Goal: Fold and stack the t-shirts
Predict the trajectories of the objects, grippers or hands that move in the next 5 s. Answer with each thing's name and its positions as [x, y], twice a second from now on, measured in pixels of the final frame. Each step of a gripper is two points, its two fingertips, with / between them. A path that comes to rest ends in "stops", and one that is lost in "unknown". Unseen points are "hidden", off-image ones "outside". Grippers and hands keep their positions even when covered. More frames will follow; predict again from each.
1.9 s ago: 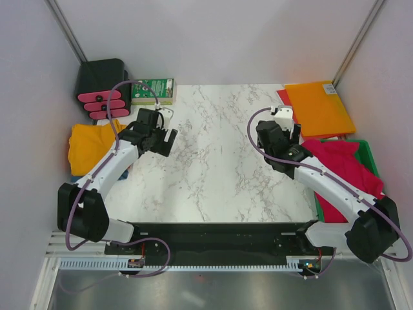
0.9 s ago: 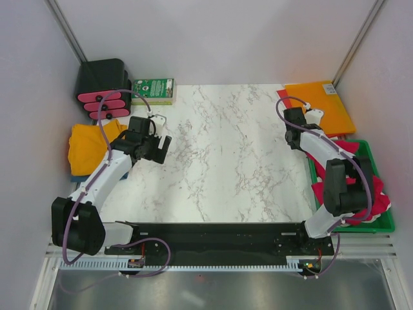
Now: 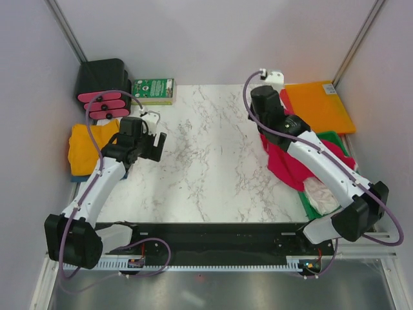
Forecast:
crimson t-shirt: [300, 154] [208, 138] [197, 165] stops
green plastic bin: [334, 178] [323, 178] [321, 178] [321, 178] [324, 178] [343, 179] [350, 180] stops
crumpled white t-shirt: [329, 185] [313, 173] [310, 171] [310, 171] [314, 171] [334, 171] [341, 172] stops
robot's left gripper: [141, 145]/[160, 152] [138, 141]/[158, 148] [137, 144]/[157, 150] [138, 146]/[158, 153] [139, 149]/[159, 155] [140, 151]/[159, 156] [137, 150]/[157, 156] [144, 160]/[161, 168] [156, 173]/[167, 182] [157, 182]/[157, 182] [157, 153]/[157, 153]
robot's right gripper: [257, 106]/[257, 106] [201, 103]/[201, 103] [188, 130]/[210, 124] [258, 143]/[258, 143] [274, 162]/[274, 162] [298, 169]/[298, 169] [288, 159]/[303, 167] [242, 163]/[260, 163] [237, 171]/[254, 170] [235, 171]/[251, 170] [264, 148]/[275, 151]

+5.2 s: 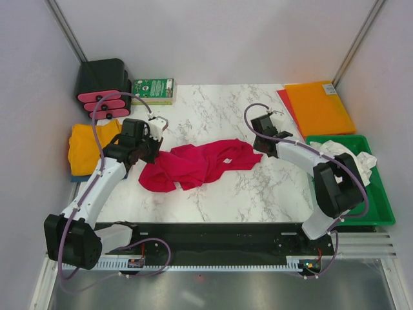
crimson t-shirt: [196, 165] [196, 165] [193, 149] [190, 122] [192, 129] [187, 138] [197, 145] stops
robot's left gripper: [158, 154]/[158, 154] [158, 154]/[158, 154] [156, 153]/[156, 153] [134, 92]/[134, 92] [117, 92]/[117, 92] [117, 99]/[117, 99] [152, 126]/[152, 126] [148, 104]/[164, 110] [132, 123]/[152, 129] [122, 144]/[143, 148] [123, 149]/[143, 153]
robot's right gripper: [260, 146]/[267, 148] [257, 153]/[264, 155] [264, 152]/[264, 152] [295, 71]/[295, 71] [310, 95]/[310, 95] [325, 93]/[325, 93] [287, 114]/[287, 114] [275, 100]/[290, 104] [221, 154]/[222, 154] [176, 181]/[185, 176] [171, 181]/[179, 177]

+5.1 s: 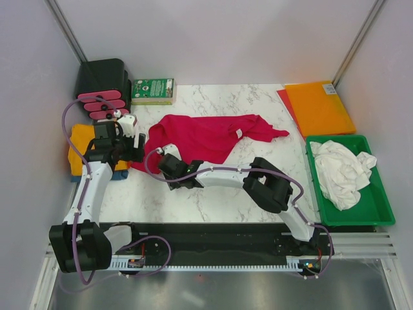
crimson t-shirt: [197, 142] [197, 142] [199, 143] [205, 144] [206, 144] [206, 144] [206, 144] [198, 129] [196, 126] [200, 148] [205, 168]
robot's left gripper: [123, 149]/[143, 153] [125, 152]/[144, 156] [126, 155]/[145, 159] [130, 163]/[148, 166] [139, 167]/[152, 171] [148, 171]/[155, 174] [148, 166]/[148, 166] [117, 95]/[117, 95] [90, 93]/[90, 93] [55, 108]/[55, 108] [80, 110]/[80, 110]
robot's right gripper: [172, 182]/[180, 178] [181, 180]/[181, 180] [198, 167]/[198, 167] [245, 143]/[245, 143] [245, 147]/[245, 147] [244, 147]/[244, 147] [244, 150]/[244, 150] [297, 79]/[297, 79] [334, 81]/[334, 81] [402, 68]/[402, 68] [383, 64]/[383, 64]

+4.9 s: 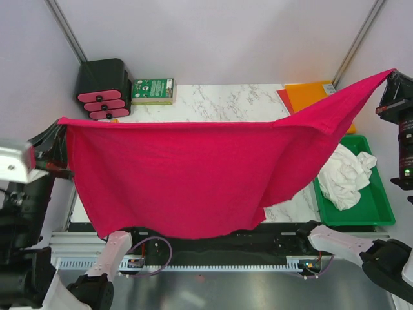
crimson t-shirt: [201, 169] [212, 167] [200, 127] [216, 144] [215, 175] [214, 172] [214, 165] [213, 161] [212, 157] [211, 156] [210, 160]
robot's left gripper: [63, 116]/[63, 116] [110, 104]/[110, 104] [122, 83]/[122, 83] [59, 133]/[59, 133] [110, 109]/[110, 109] [141, 115]/[141, 115] [145, 117]/[145, 117] [143, 102]/[143, 102] [145, 96]/[145, 96] [144, 97]/[144, 97] [139, 102]/[139, 102]
robot's right gripper: [394, 69]/[394, 69] [325, 60]/[325, 60] [286, 53]/[286, 53] [400, 59]/[400, 59] [334, 61]/[334, 61] [283, 73]/[283, 73] [267, 71]/[267, 71] [263, 70]/[263, 70] [265, 69]/[265, 69] [264, 76]/[264, 76] [271, 100]/[271, 100]

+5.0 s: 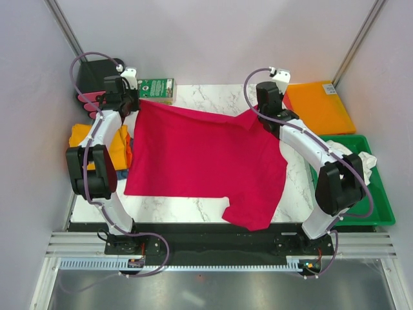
robot's left gripper: [139, 102]/[139, 102] [135, 107]/[135, 107] [137, 118]/[137, 118] [138, 125]/[138, 125] [139, 132]/[139, 132] [139, 134]/[139, 134] [140, 136]/[140, 136] [139, 136]/[139, 136] [137, 129]/[137, 129] [138, 139]/[138, 139] [139, 142]/[139, 142]
robot's right gripper: [271, 101]/[271, 101] [275, 122]/[275, 122] [281, 122]/[281, 122] [280, 137]/[280, 137] [277, 151]/[277, 151] [278, 147]/[278, 147] [277, 159]/[277, 159] [275, 166]/[275, 166] [274, 163]/[274, 163] [274, 165]/[274, 165] [274, 173]/[274, 173]

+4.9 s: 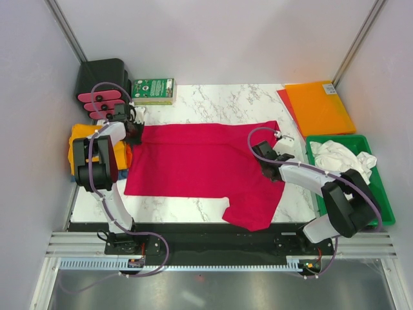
crimson t-shirt: [210, 165] [211, 166] [211, 166] [211, 166] [211, 166] [211, 165] [214, 161] [216, 157] [216, 150] stops
robot's left gripper: [140, 143]/[140, 143] [132, 140]/[147, 142] [140, 122]/[155, 125] [147, 129]/[160, 131] [143, 133]/[157, 135] [144, 131]/[158, 134] [154, 131]/[167, 134] [154, 126]/[167, 128] [156, 120]/[170, 123] [151, 119]/[166, 123] [153, 142]/[167, 146]
robot's right gripper: [274, 169]/[274, 169] [265, 164]/[279, 170] [258, 147]/[258, 147] [248, 149]/[248, 149] [239, 154]/[239, 154] [244, 147]/[246, 147] [259, 135]/[259, 135] [264, 124]/[264, 124] [263, 120]/[270, 122] [249, 131]/[249, 131] [255, 139]/[259, 138]

